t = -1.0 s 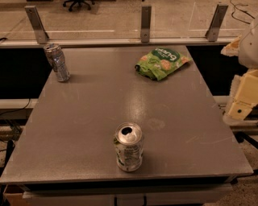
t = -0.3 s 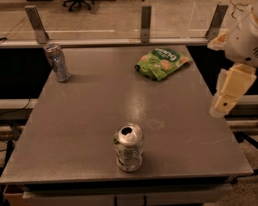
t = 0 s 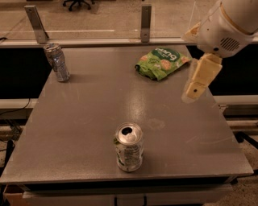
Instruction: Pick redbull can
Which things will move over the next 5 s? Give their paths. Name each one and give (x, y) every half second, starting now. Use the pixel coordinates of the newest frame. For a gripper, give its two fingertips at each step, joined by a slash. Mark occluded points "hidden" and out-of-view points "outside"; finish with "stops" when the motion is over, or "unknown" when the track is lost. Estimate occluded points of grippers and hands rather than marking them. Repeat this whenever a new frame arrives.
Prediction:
silver-blue Red Bull can: (58, 63) (58, 63) (58, 63) (58, 63) (58, 63) (58, 63) (57, 63) (57, 63) (56, 63) (60, 61) (63, 59)
robot gripper: (187, 99)/(183, 37) (150, 86)/(153, 30) (129, 81)/(134, 30) (116, 79)/(126, 32) (99, 77)/(112, 37) (74, 78)/(90, 40) (59, 79)/(75, 43) (50, 79)/(65, 46) (40, 80)/(54, 49) (47, 74)/(57, 50) (54, 68)/(61, 51)

